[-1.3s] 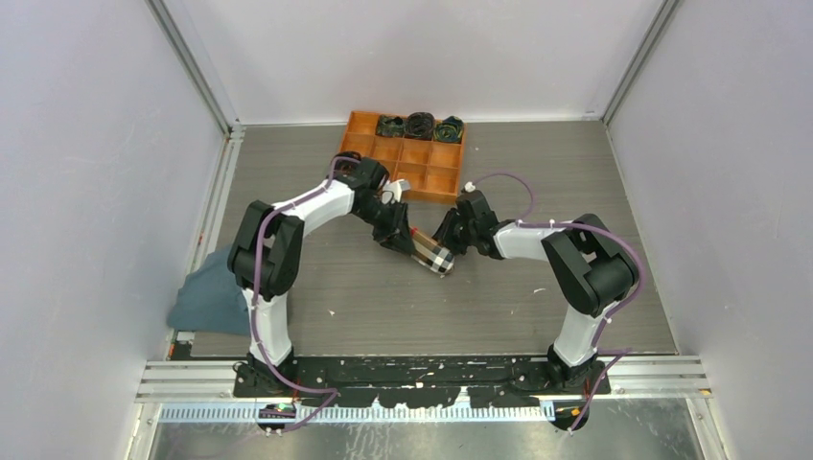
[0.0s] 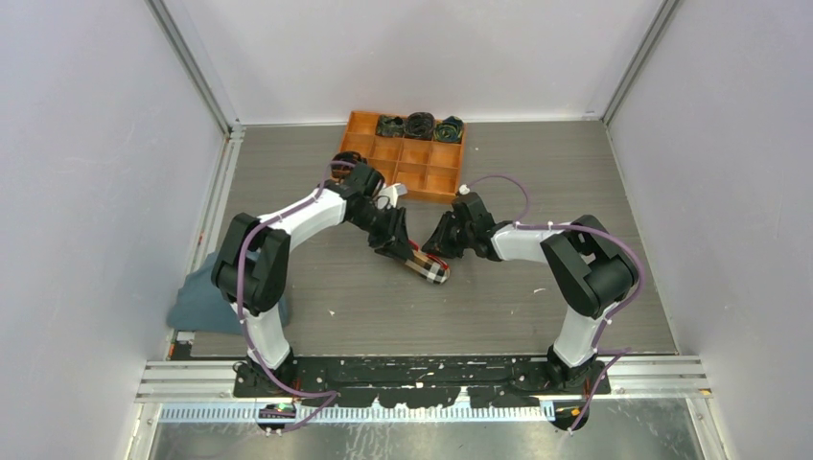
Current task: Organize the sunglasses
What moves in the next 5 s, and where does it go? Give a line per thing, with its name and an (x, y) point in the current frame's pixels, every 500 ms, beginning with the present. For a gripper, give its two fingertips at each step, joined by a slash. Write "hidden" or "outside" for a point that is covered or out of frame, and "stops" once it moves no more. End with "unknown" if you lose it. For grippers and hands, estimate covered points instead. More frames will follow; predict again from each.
plaid sunglasses case: (423, 263) (421, 263) (410, 271) (410, 271) (410, 271) (411, 271) (416, 272) (422, 267) (412, 278) stops
robot's left gripper: (408, 260)/(414, 258) (412, 255)/(418, 253) (412, 259)/(418, 257) (407, 250)/(415, 249) (387, 260)/(422, 260) (395, 266)/(429, 268) (411, 264)/(431, 268) (424, 264)/(434, 267) (406, 272)/(425, 278) (405, 263)/(431, 271) (414, 252)/(444, 256)
robot's right gripper: (423, 249)/(427, 251) (423, 250)/(427, 252) (428, 264)/(432, 266) (441, 257)/(454, 261) (466, 246)/(489, 254) (471, 251)/(494, 258) (472, 249)/(495, 256) (467, 245)/(482, 251) (450, 249)/(461, 256) (455, 252)/(466, 259) (478, 247)/(490, 257)

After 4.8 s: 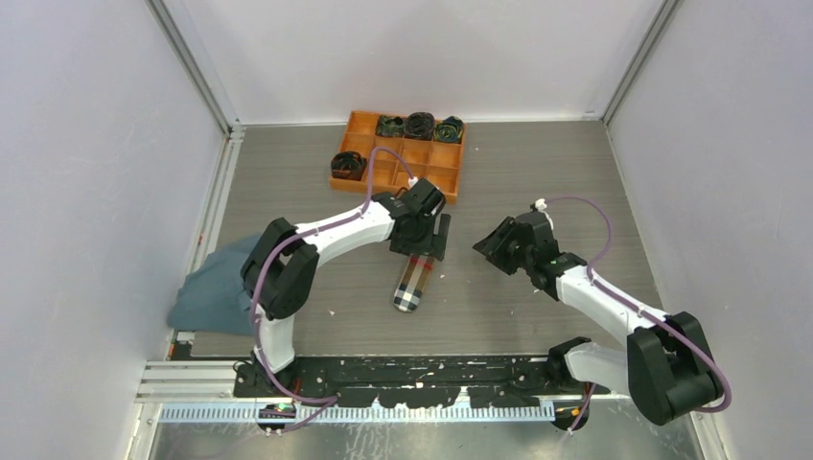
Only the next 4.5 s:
robot's left gripper: (412, 254)/(441, 258) (407, 257)/(437, 261) (406, 256)/(436, 261) (408, 255)/(434, 258) (413, 255)/(433, 258) (404, 261)/(438, 269) (406, 263)/(437, 272) (385, 247)/(423, 256) (305, 237)/(346, 232) (299, 253)/(340, 247)
robot's right gripper: (475, 247)/(486, 256) (478, 248)/(489, 258) (477, 249)/(489, 259) (477, 250)/(489, 260) (478, 252)/(490, 262) (479, 254)/(491, 264) (480, 253)/(492, 264) (496, 244)/(511, 253) (546, 182)/(584, 204) (553, 201)/(592, 224)

